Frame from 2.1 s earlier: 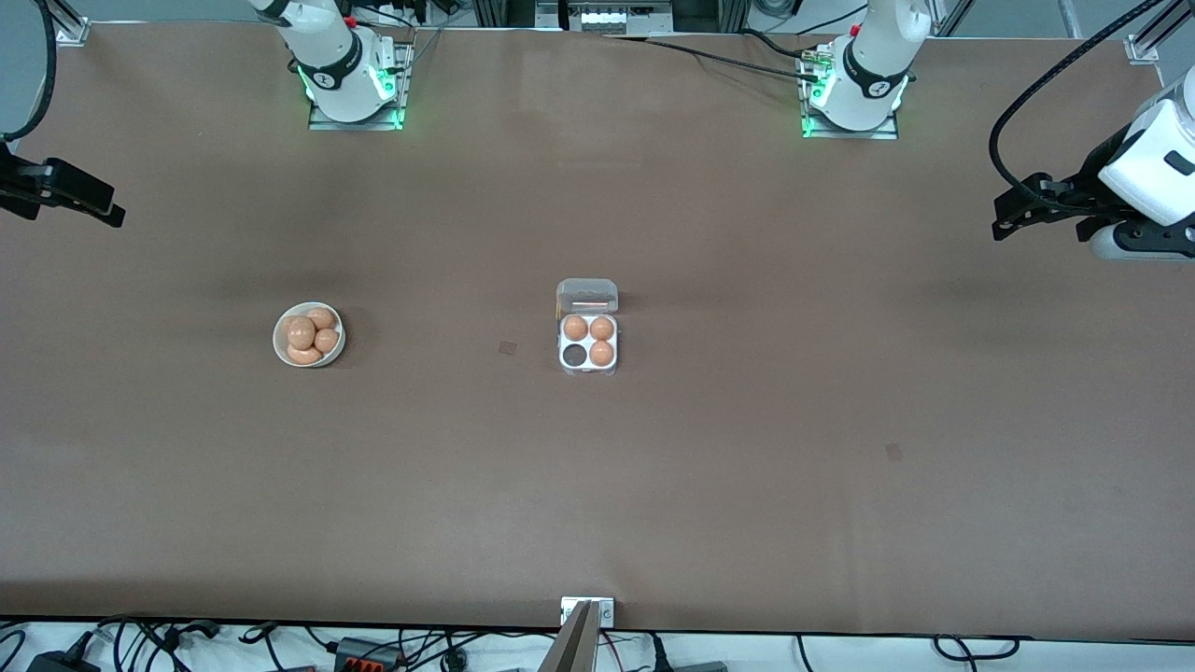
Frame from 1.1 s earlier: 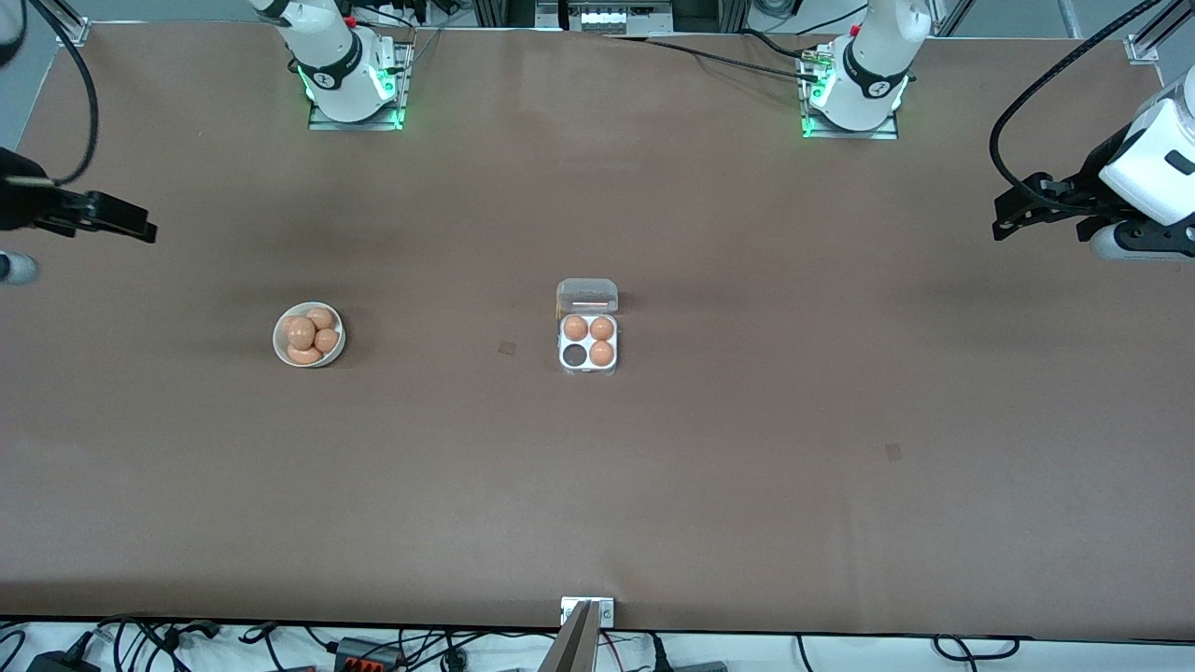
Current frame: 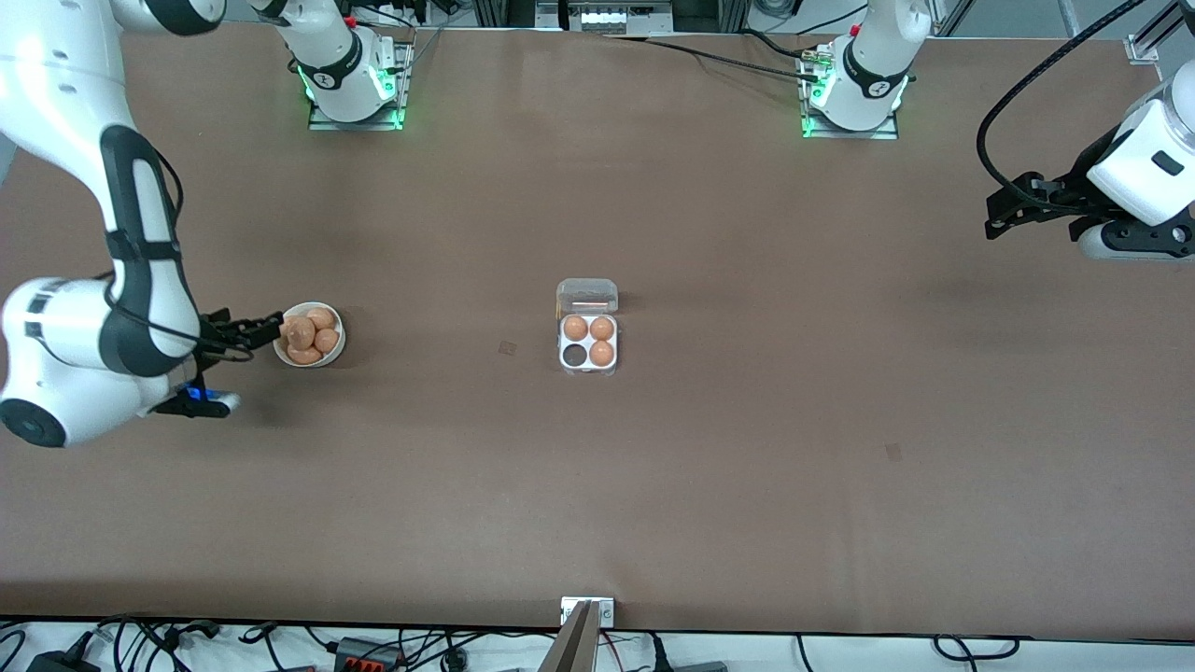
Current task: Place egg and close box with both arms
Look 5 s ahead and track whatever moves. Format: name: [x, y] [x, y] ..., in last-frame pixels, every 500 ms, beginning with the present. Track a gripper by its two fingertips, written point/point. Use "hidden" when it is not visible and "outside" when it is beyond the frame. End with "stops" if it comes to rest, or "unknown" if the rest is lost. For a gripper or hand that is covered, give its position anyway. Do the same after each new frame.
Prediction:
brown egg: [301, 332] [301, 332] [301, 332] [301, 332] [300, 332] [298, 330] [306, 332] [346, 340] [429, 359] hidden hidden
robot's right gripper: [229, 314]/[278, 317] [249, 334]/[296, 338] [264, 338]/[309, 341] [275, 336]/[316, 340] [284, 330]/[314, 333] [289, 330]/[311, 332] [285, 337]/[308, 338] [330, 343]/[357, 342] [420, 357]/[448, 358] [498, 372]/[527, 374] [544, 377]/[572, 380]

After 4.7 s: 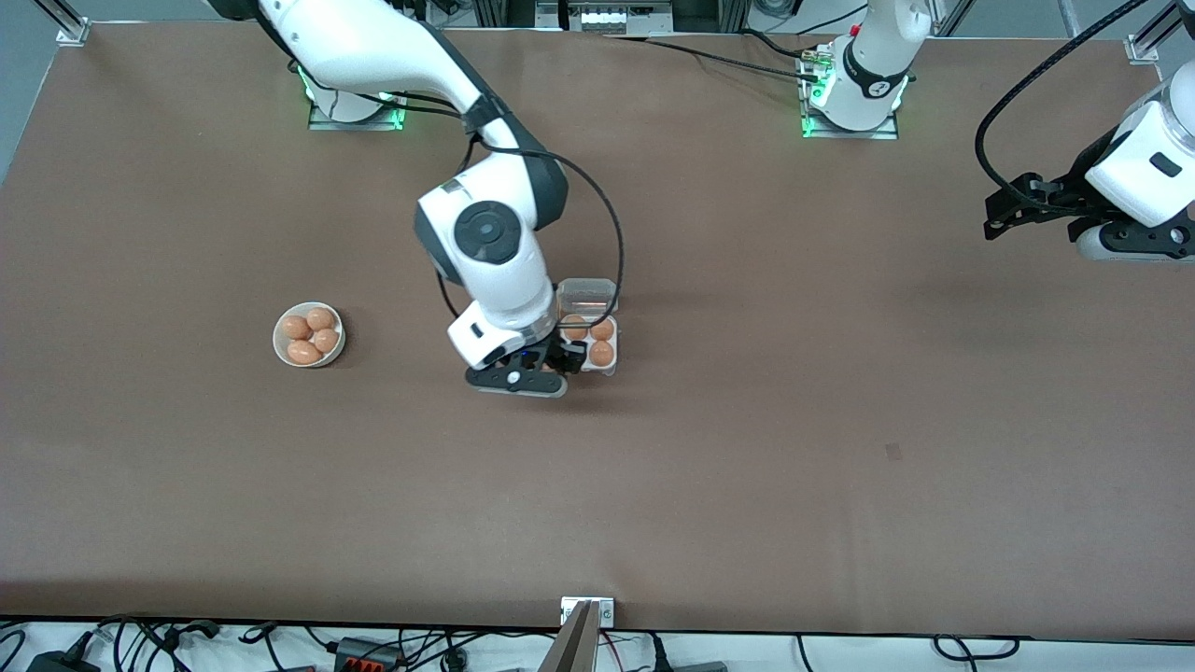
robot's right gripper: [533, 375]/[561, 377] [542, 382]/[570, 384] [543, 393]/[571, 392] [576, 370]/[602, 362] [559, 351]/[583, 339] [568, 354]/[591, 341] [568, 358]/[590, 346] [565, 361]/[586, 349] [555, 365]/[592, 344] [520, 372]/[569, 349] [374, 332]/[436, 320]

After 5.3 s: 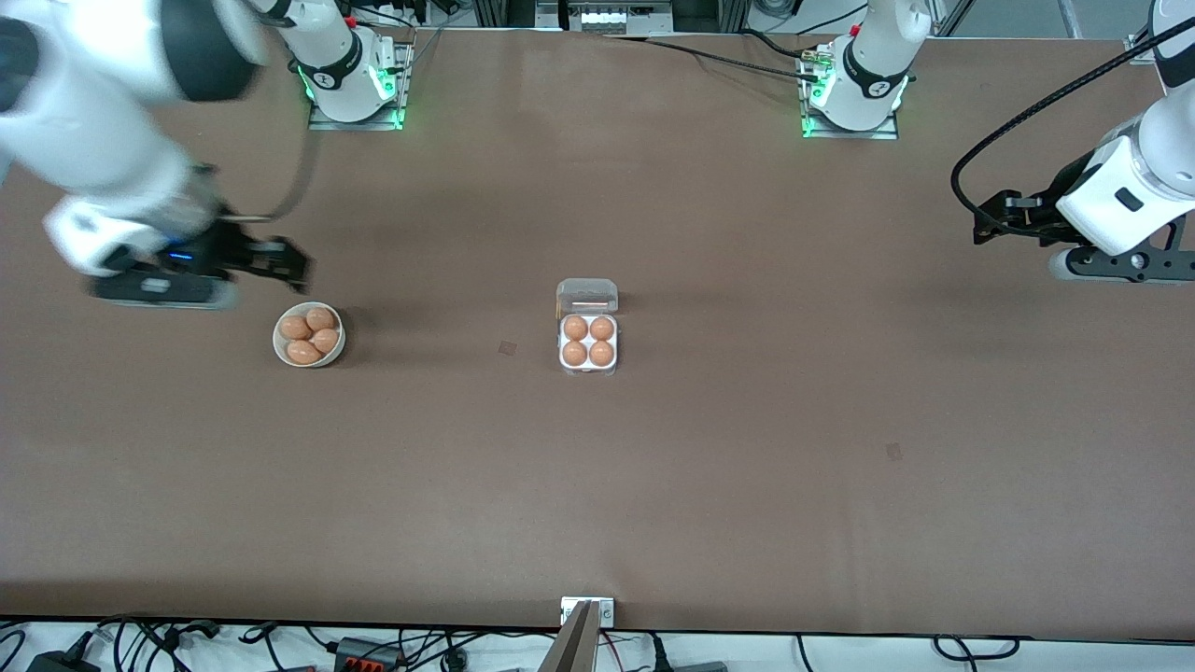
clear plastic egg box lid: [586, 295] [586, 295] [586, 295] [586, 295] [586, 295] [587, 310] [588, 340] stops
robot's left gripper: [981, 235]/[1045, 238] [980, 213]/[987, 214] [848, 198]/[849, 199] [680, 200]/[681, 200] [614, 235]/[615, 235] [595, 298]/[595, 298] [622, 299]/[623, 299] [714, 263]/[715, 263] [850, 287]/[856, 288] [947, 280]/[957, 281] [999, 256]/[1047, 262]
robot's right gripper: [231, 286]/[299, 289] [32, 219]/[100, 242] [51, 234]/[126, 252] [67, 231]/[143, 246] [67, 225]/[138, 239] [53, 218]/[125, 233] [41, 216]/[115, 233] [39, 216]/[114, 233] [40, 217]/[115, 234] [41, 217]/[115, 234] [51, 218]/[126, 233]

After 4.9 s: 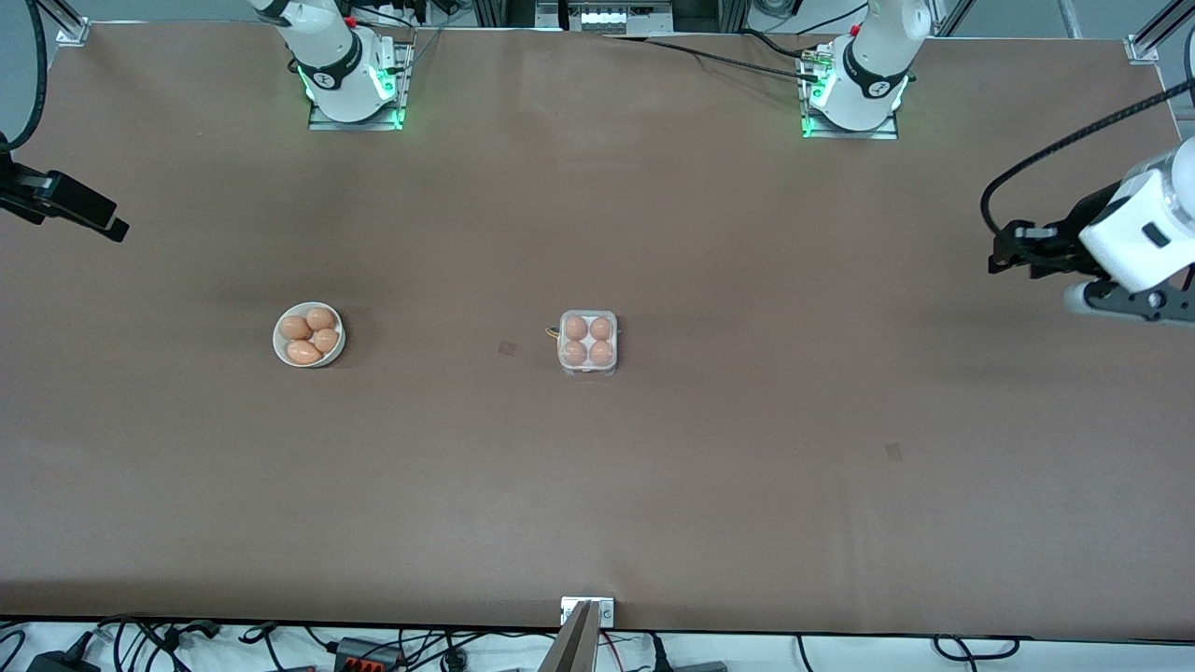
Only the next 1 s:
robot's left gripper: [996, 265]/[1032, 269] [1009, 224]/[1083, 230] [1040, 224]/[1118, 227]

